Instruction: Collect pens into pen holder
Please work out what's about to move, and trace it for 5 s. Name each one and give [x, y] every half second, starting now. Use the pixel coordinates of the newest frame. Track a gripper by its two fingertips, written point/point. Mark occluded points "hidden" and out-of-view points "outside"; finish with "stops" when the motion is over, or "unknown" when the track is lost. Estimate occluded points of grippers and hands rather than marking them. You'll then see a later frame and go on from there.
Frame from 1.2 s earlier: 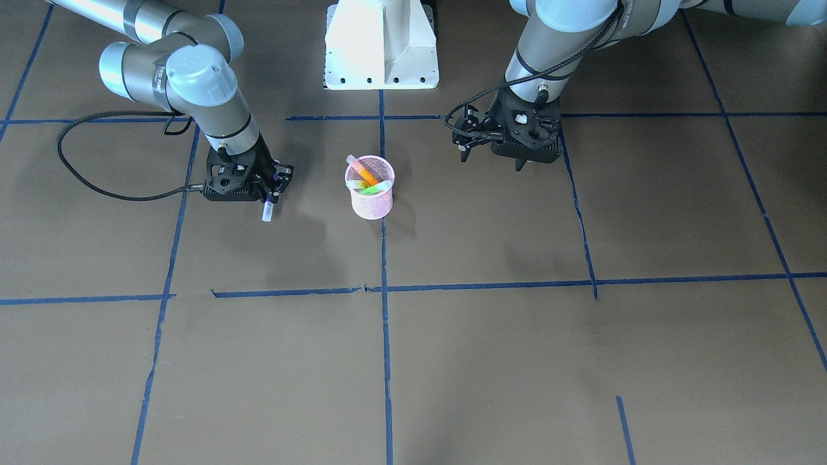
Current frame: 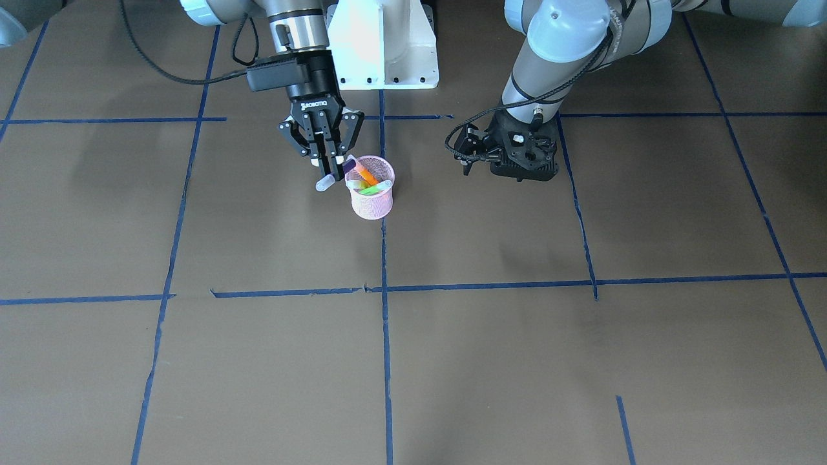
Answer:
purple pen: [336, 174] [347, 172] [358, 171] [365, 171] [364, 179] stops
robot's left gripper: [515, 179]/[466, 173] [516, 182]/[467, 176] [516, 182]/[468, 176] [516, 182]/[467, 176] [515, 182]/[467, 176] [515, 182]/[467, 176] [516, 180]/[467, 174] [526, 183]/[477, 178] [580, 192]/[529, 185] [690, 196]/[638, 184] [817, 183]/[760, 171]
robot's right gripper: [341, 178]/[332, 179] [363, 173]/[353, 174] [368, 177]/[359, 177] [374, 177]/[364, 178] [387, 172]/[352, 175] [405, 160]/[356, 166] [390, 163]/[339, 166] [357, 174]/[305, 176] [283, 187]/[228, 196] [151, 206]/[90, 225] outside

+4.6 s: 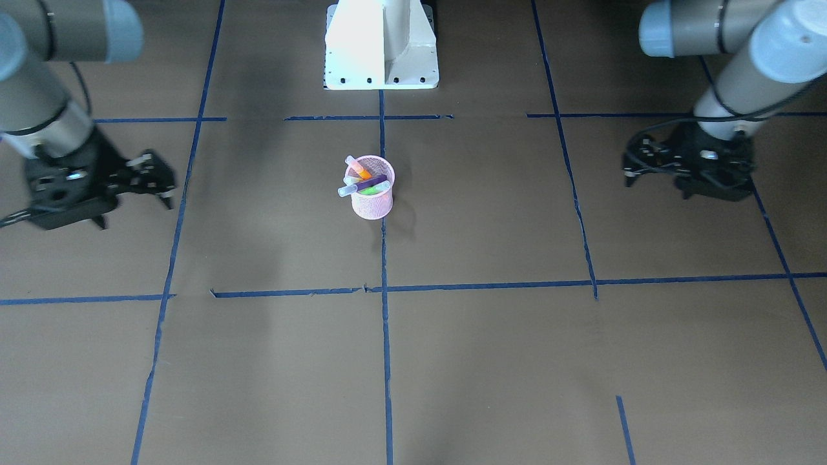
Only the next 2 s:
robot's left gripper: [708, 195]/[655, 183] outside/[780, 168] outside outside outside
robot's right gripper: [128, 207]/[65, 228] outside outside outside outside

